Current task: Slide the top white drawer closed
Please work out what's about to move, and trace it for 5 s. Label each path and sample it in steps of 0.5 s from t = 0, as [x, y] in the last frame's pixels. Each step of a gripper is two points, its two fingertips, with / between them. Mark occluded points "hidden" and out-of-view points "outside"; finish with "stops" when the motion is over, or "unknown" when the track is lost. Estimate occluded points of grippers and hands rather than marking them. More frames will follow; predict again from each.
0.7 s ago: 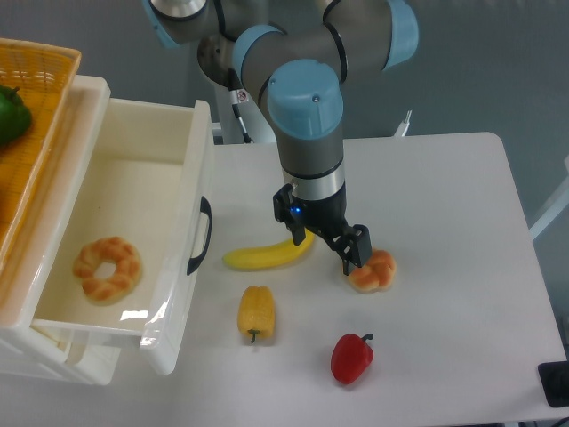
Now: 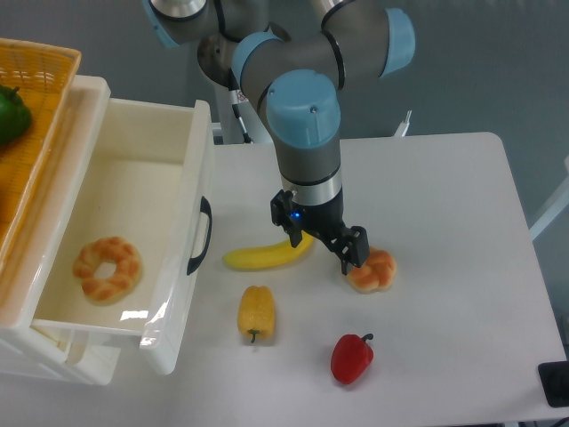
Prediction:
gripper: [346, 269]/[298, 244] [338, 265]/[292, 241] [331, 264]/[280, 252] [313, 274]/[261, 266] [304, 283]/[253, 275] [298, 287]/[248, 279] [289, 283]/[239, 274] [282, 280]/[232, 270] [277, 279]/[227, 268] [271, 277]/[221, 266] [263, 275]/[213, 263]

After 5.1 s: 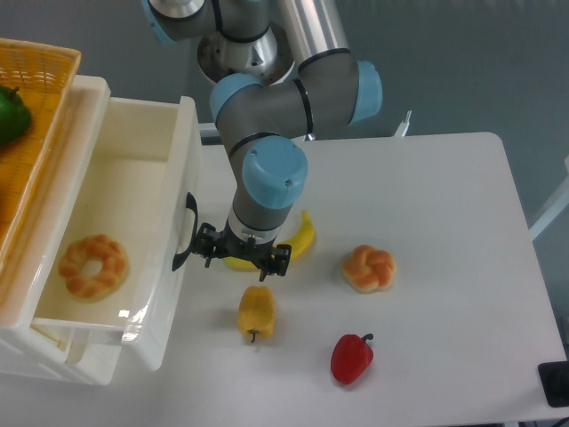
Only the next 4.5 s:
white drawer with black handle: [115, 225] [96, 222] [78, 221] [61, 219] [53, 217] stops
twisted ring doughnut: [92, 267] [74, 264] [52, 261] hidden hidden hidden hidden hidden hidden hidden
gripper: [260, 275]/[210, 263] [241, 275]/[191, 260] [219, 277]/[170, 259] [202, 276]/[154, 256] [193, 276]/[145, 255] [193, 276]/[144, 255] [189, 276]/[141, 255] [197, 278]/[148, 257] [261, 284]/[210, 266] [369, 270]/[320, 250]

